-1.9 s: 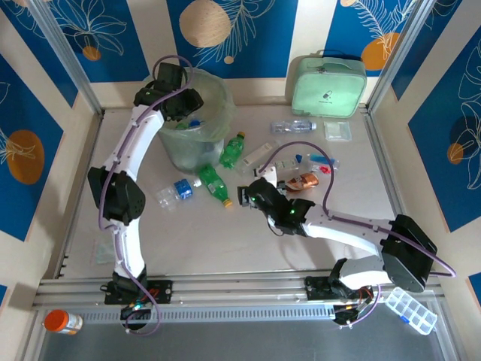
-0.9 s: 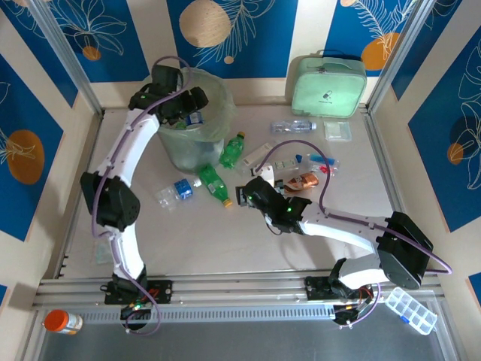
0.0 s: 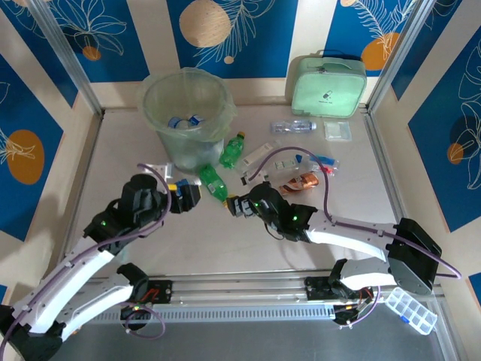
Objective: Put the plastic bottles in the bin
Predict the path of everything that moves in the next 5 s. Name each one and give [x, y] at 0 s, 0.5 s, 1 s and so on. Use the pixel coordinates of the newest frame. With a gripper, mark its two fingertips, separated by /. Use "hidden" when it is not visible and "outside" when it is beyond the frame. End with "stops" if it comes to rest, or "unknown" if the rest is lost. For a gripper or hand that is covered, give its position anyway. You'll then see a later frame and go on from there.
green bottle with yellow cap: [214, 184] [214, 184] [214, 185] [218, 185] [218, 191] [214, 202] [212, 203] [210, 202] [200, 201] [191, 195] [179, 113]
robot's left gripper: [177, 186]/[197, 187] [158, 198]/[177, 198] [140, 202]/[162, 196] [139, 207]/[160, 198] [156, 202]/[177, 197] [187, 196]/[202, 201] [207, 198]/[214, 201] [206, 197]/[212, 200] [197, 194]/[202, 198] [185, 195]/[194, 196] [168, 106]/[180, 101]
robot's right gripper: [233, 196]/[255, 186] [214, 200]/[234, 189] [212, 190]/[231, 182] [215, 191]/[227, 186] [216, 199]/[228, 192] [213, 218]/[223, 209] [209, 216]/[219, 208] [209, 216]/[218, 207] [205, 219]/[224, 203] [227, 192]/[247, 179] [239, 199]/[259, 193]

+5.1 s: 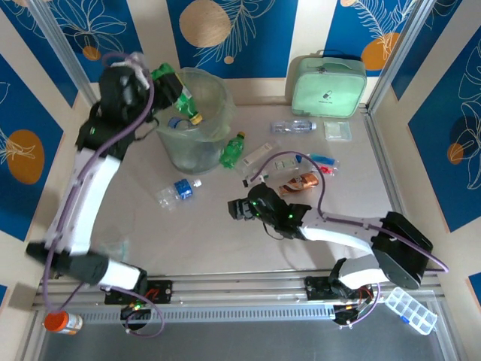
green bottle with yellow cap: [176, 92] [178, 95] [175, 117] [179, 122] [188, 120] [206, 116] stops
robot's left gripper: [165, 88]/[176, 81] [167, 94]/[178, 88] [166, 114]/[180, 110] [170, 120]/[191, 114] [165, 112]/[189, 106] [150, 153]/[172, 146] [149, 182]/[172, 173] [163, 180]/[187, 178] [169, 190]/[194, 189] [167, 192]/[186, 190] [171, 193]/[185, 190]
robot's right gripper: [234, 202]/[253, 196] [224, 203]/[244, 192] [226, 200]/[247, 189] [225, 203]/[246, 191] [228, 199]/[249, 188] [237, 193]/[259, 184] [238, 192]/[260, 183] [237, 194]/[259, 185] stops

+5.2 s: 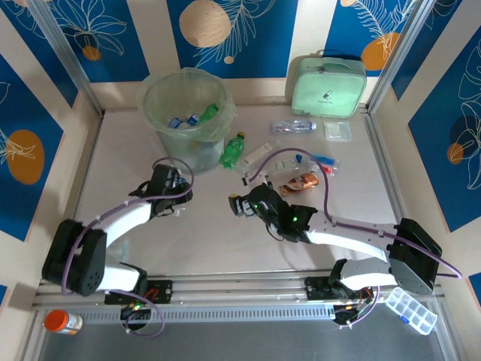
blue-label bottle with white cap: [179, 193] [172, 190] [161, 164] [169, 118] [178, 94] [178, 101] [179, 107] [180, 112] stops
robot's left gripper: [173, 194]/[186, 191] [175, 195]/[186, 193] [160, 169]/[173, 166] [165, 101]/[180, 93] [171, 98]/[185, 93] [166, 117]/[181, 112] [163, 122]/[187, 114] [159, 107]/[183, 98] [181, 133]/[207, 132] [209, 180]/[231, 187] [209, 183]/[231, 189]
robot's right gripper: [236, 195]/[258, 186] [237, 192]/[259, 183] [236, 192]/[258, 184] [236, 193]/[258, 184] [234, 196]/[255, 186] [233, 197]/[254, 187] [234, 196]/[255, 186] [234, 196]/[256, 185] [239, 190]/[261, 182] [257, 180]/[279, 177] [295, 174]/[315, 183]

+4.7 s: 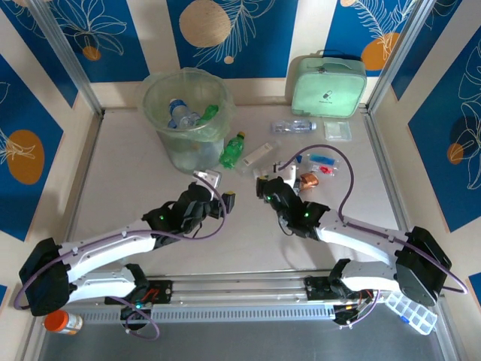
brown coffee bottle: [297, 184] [297, 184] [297, 184] [296, 184] [292, 183] [265, 188] [250, 199] [243, 202] [242, 201] [237, 196] [217, 149]
robot's left gripper: [209, 185]/[230, 192] [209, 183]/[231, 188] [203, 181]/[224, 186] [203, 181]/[225, 186] [210, 183]/[233, 190] [237, 194]/[256, 204] [243, 195]/[258, 202] [241, 194]/[253, 200] [243, 194]/[252, 199] [238, 190]/[248, 195] [218, 157]/[230, 161]
robot's right gripper: [266, 178]/[288, 178] [306, 172]/[324, 187] [304, 173]/[317, 190] [306, 174]/[314, 188] [303, 172]/[310, 183] [270, 171]/[279, 176] [243, 182]/[252, 183] [242, 185]/[251, 185] [241, 184]/[256, 184] [268, 177]/[286, 180] [273, 180]/[294, 184]

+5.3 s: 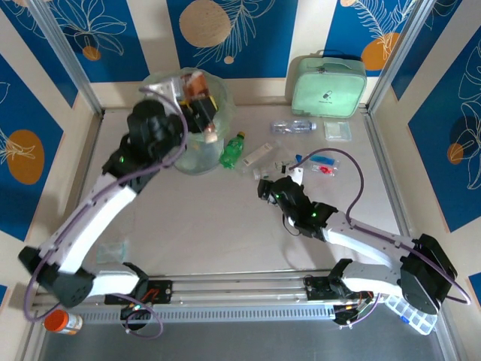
robot's left gripper: [198, 102]/[211, 100] [182, 94]/[193, 87] [188, 108]/[200, 100] [187, 108]/[205, 99] [182, 101]/[203, 94] [206, 143]/[227, 142] [206, 187]/[225, 191] [210, 185]/[227, 188] [202, 183]/[219, 185] [199, 180]/[216, 183] [199, 181]/[216, 183]
robot's right gripper: [267, 181]/[288, 184] [255, 182]/[278, 181] [252, 183]/[275, 181] [252, 183]/[275, 181] [254, 180]/[278, 179] [260, 177]/[283, 178] [276, 174]/[298, 179] [311, 172]/[328, 186] [329, 150]/[336, 174] [325, 151]/[325, 174] [326, 163]/[324, 178]

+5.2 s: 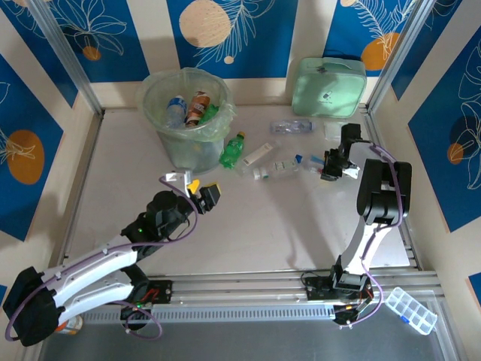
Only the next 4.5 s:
square bottle with blue cap: [318, 165] [316, 150] [286, 164] [256, 181] [240, 188] [237, 189] [236, 188] [234, 185] [218, 154] [191, 103]
robot's left gripper: [199, 181]/[216, 183] [201, 183]/[219, 186] [219, 186]/[238, 195] [238, 194]/[255, 204] [233, 190]/[250, 200] [233, 188]/[244, 194] [233, 189]/[243, 194] [230, 187]/[240, 192] [225, 179]/[235, 184] [193, 105]/[205, 103]
robot's right gripper: [326, 165]/[324, 176] [335, 146]/[334, 157] [288, 153]/[295, 161] [254, 170]/[263, 173] [241, 177]/[249, 179] [235, 179]/[243, 180] [231, 178]/[247, 179] [244, 169]/[263, 171] [273, 175]/[292, 182] [268, 175]/[289, 181]

